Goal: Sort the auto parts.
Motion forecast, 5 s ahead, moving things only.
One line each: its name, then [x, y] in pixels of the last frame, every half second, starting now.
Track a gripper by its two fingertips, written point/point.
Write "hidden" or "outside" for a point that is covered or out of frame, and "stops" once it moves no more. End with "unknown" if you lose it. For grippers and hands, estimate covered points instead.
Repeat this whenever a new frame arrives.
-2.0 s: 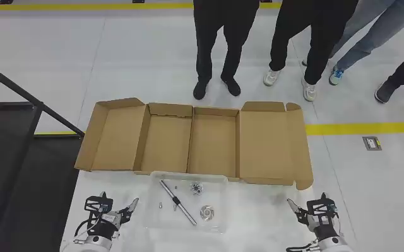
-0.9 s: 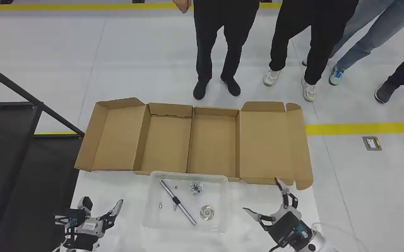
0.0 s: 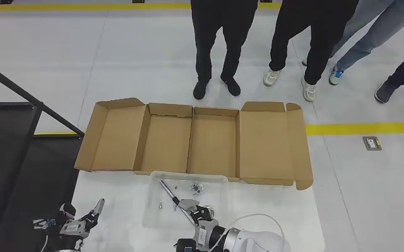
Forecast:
cylindrical metal coupling: [196, 188] [196, 188] [196, 188] [196, 188] [196, 188] [196, 188] [196, 188] [196, 188] [188, 187] [192, 185] [196, 183]
robot's right gripper: [175, 248]/[183, 197] [173, 232]/[193, 190] [174, 222]/[201, 188] [176, 214]/[207, 188] [175, 206]/[208, 189] [178, 198]/[210, 186] [185, 192]/[206, 185] [186, 190]/[202, 185] [179, 191]/[195, 182] [185, 177]/[198, 171] [197, 185]/[196, 175]

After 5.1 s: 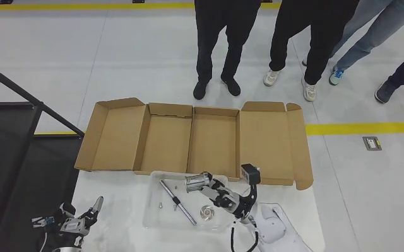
cylindrical metal coupling: [196, 183] [199, 164] [203, 150] [207, 142] [212, 138] [216, 139] stops
robot's right gripper: [201, 187]/[198, 176] [205, 173]/[206, 163] [199, 145]/[215, 140] [200, 142]/[216, 138] [205, 134]/[221, 132] [208, 138]/[223, 137] [204, 142]/[226, 139] [188, 143]/[221, 136] [188, 178]/[221, 156] [196, 204]/[222, 176] [194, 209]/[219, 179]

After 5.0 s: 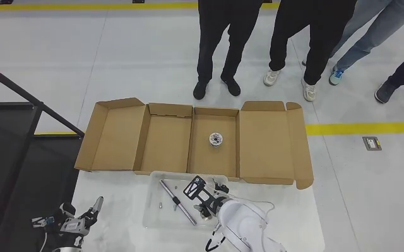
round metal flange: [207, 212] [207, 212] [207, 212] hidden hidden hidden hidden [198, 197] [197, 192] [195, 186] [193, 179]
robot's right gripper: [194, 209]/[219, 179] [199, 218]/[217, 189] [203, 217]/[217, 195] [204, 219]/[215, 200] [205, 219]/[214, 202] [205, 217]/[213, 203] [208, 212]/[211, 206] [202, 202]/[205, 197] [191, 193]/[195, 188] [192, 193]/[196, 187] [192, 181]/[195, 176]

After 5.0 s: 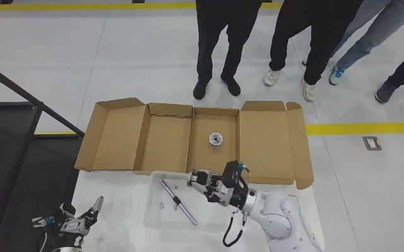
round metal flange: [193, 179] [210, 161] [233, 149] [227, 153] [212, 157] [197, 162] [196, 156] [203, 155] hidden hidden hidden
robot's right gripper: [192, 181]/[195, 176] [209, 162]/[208, 157] [240, 150]/[234, 146] [228, 158]/[224, 153] [202, 170]/[203, 165] [193, 164]/[196, 160] [193, 155]/[198, 152] [205, 158]/[209, 155] [207, 160]/[211, 157] [204, 163]/[212, 157] [197, 159]/[209, 151]

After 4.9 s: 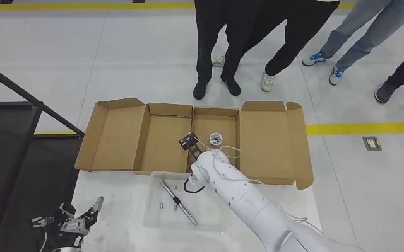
robot's left gripper: [65, 205]/[104, 197] [65, 205]/[104, 197] [65, 202]/[105, 196] [59, 180]/[109, 193] [96, 159]/[130, 193] [110, 161]/[136, 197] [150, 166]/[140, 203] [175, 175]/[151, 204] [180, 184]/[152, 209] [191, 185]/[160, 209] [190, 188]/[161, 212]
robot's right gripper: [198, 161]/[210, 153] [186, 156]/[199, 148] [179, 173]/[207, 149] [177, 192]/[201, 153] [205, 209]/[225, 162] [203, 212]/[222, 162] [225, 220]/[242, 170] [256, 221]/[276, 175] stops

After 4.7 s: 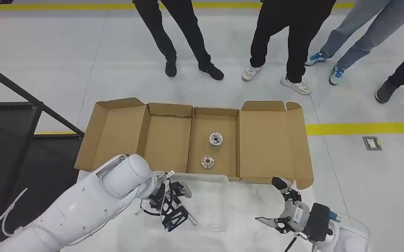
metal shaft with black band: [179, 202] [179, 202] [179, 202] [179, 202] [179, 202] [179, 202] [181, 200] [184, 201] [186, 197] [185, 195] [173, 184]
robot's left gripper: [193, 189]/[161, 213] [190, 191]/[161, 215] [187, 194]/[167, 210] [187, 194]/[170, 208] [186, 195]/[172, 206] [185, 197]/[174, 206] [180, 199]/[179, 199] [186, 196]/[185, 197] [188, 194]/[187, 195] [186, 194]/[185, 195] [178, 183]/[178, 184]

